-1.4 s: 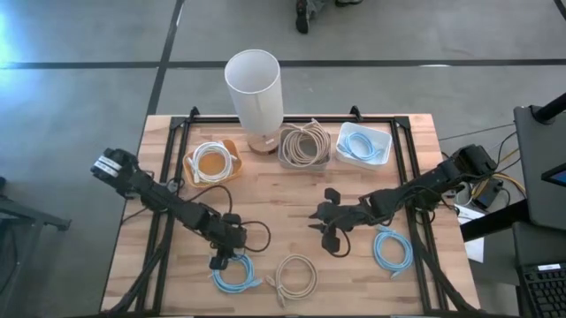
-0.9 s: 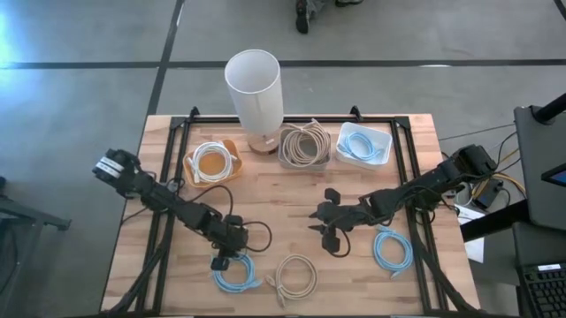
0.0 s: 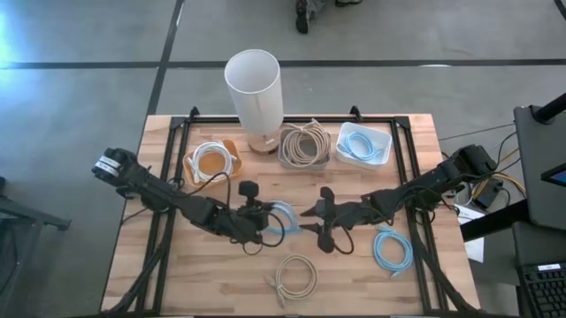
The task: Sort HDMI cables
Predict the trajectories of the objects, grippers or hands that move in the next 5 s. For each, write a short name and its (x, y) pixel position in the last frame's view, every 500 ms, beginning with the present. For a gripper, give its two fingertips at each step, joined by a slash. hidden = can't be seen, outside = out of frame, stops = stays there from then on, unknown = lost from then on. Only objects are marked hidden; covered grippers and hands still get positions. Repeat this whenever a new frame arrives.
coiled blue cable: (279, 217) (281, 216) (284, 214) (283, 214) (284, 215) (288, 214) (290, 212) (301, 198) (333, 166) (359, 146) (358, 144)
robot's left gripper: (274, 205)/(274, 206) (278, 202)/(278, 203) (278, 199)/(279, 200) (276, 200)/(276, 200) (278, 201)/(278, 201) (281, 201)/(281, 201) (281, 200)/(281, 201) (280, 198)/(282, 205) (270, 176)/(274, 184) (274, 173)/(278, 181) (274, 173)/(278, 180)
robot's right gripper: (300, 226)/(301, 216) (297, 221)/(299, 212) (296, 216)/(298, 207) (299, 218)/(301, 209) (298, 218)/(299, 210) (294, 218)/(295, 208) (295, 212)/(295, 211) (299, 210)/(299, 208) (353, 163)/(355, 161) (373, 151)/(374, 150) (362, 149)/(363, 147)

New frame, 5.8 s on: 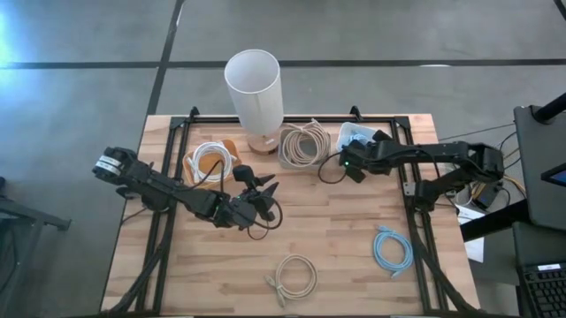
coiled blue cable: (393, 251) (393, 251) (393, 251) (393, 251) (393, 251) (393, 251) (393, 252) (394, 252) (393, 251) (385, 242) (357, 207)
robot's left gripper: (273, 174)/(277, 181) (273, 174)/(277, 181) (274, 176)/(278, 184) (272, 177)/(276, 185) (277, 188)/(279, 196) (273, 185)/(275, 193) (273, 182)/(275, 191) (273, 180)/(275, 189) stops
robot's right gripper: (363, 154)/(366, 151) (359, 152)/(364, 145) (348, 146)/(356, 138) (345, 170)/(349, 163) (353, 205)/(358, 197) (372, 249)/(380, 244) (373, 261)/(381, 258) (372, 260)/(380, 257) (374, 258)/(383, 255) (369, 251)/(371, 250) (345, 219)/(346, 218)

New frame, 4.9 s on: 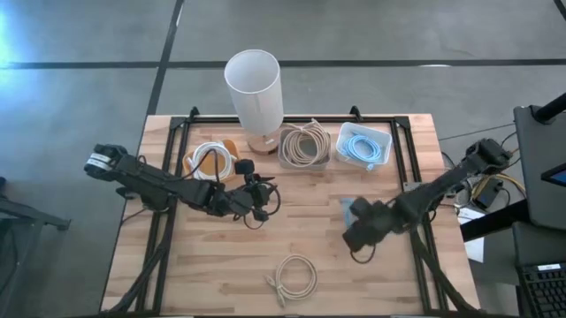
coiled blue cable: (357, 217) (357, 166) (361, 143) stops
robot's left gripper: (274, 176)/(276, 184) (273, 176)/(276, 184) (273, 176)/(276, 184) (273, 176)/(276, 184) (273, 176)/(276, 185) (280, 202)/(280, 211) (290, 238)/(288, 247) (298, 255)/(295, 262) stops
robot's right gripper: (351, 230)/(351, 230) (346, 176)/(346, 175) (355, 156)/(356, 155) (355, 159)/(357, 156) (358, 155)/(363, 149) (346, 184)/(350, 178) (338, 209)/(342, 203) (340, 214)/(343, 206) stops

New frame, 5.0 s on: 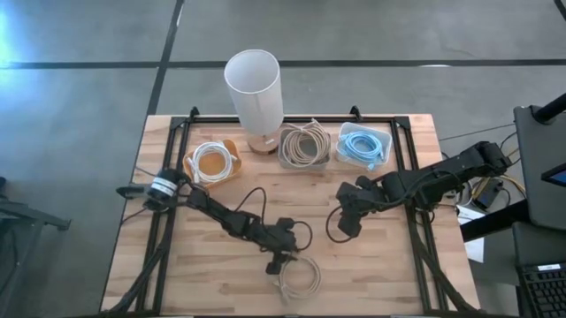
coiled beige cable: (298, 278) (292, 263) (289, 258) (286, 264) (286, 262) (290, 247) (306, 190) (308, 155) (308, 145) stops
robot's left gripper: (297, 250)/(295, 258) (297, 241)/(297, 242) (296, 237)/(296, 238) (295, 236)/(293, 244) (292, 238)/(291, 245) (295, 227)/(295, 227) (313, 174)/(313, 175) (306, 134)/(307, 135) (303, 119)/(303, 120) (303, 121)/(303, 122) (306, 126)/(307, 127)
robot's right gripper: (341, 214)/(345, 207) (340, 210)/(344, 203) (342, 210)/(345, 203) (342, 210)/(345, 204) (332, 205)/(335, 199) (337, 210)/(339, 204) stops

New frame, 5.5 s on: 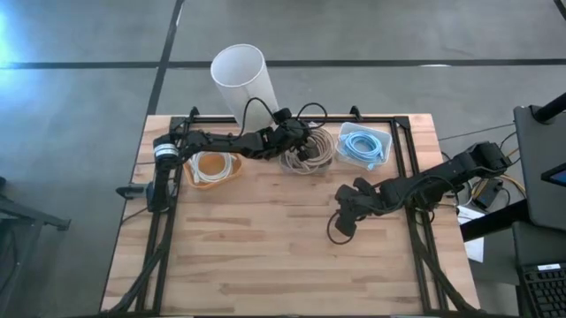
robot's left gripper: (304, 125)/(307, 129) (304, 123)/(308, 130) (321, 131)/(324, 138) (305, 163)/(306, 164) (260, 182)/(260, 182) (236, 173)/(236, 173) (232, 168)/(232, 168) stops
robot's right gripper: (337, 211)/(339, 205) (337, 211)/(339, 205) (337, 209)/(339, 203) (340, 201)/(341, 194) (345, 200)/(345, 193) (355, 195)/(355, 188) (367, 191)/(366, 184) (365, 193)/(365, 187) (363, 195)/(363, 188) stops

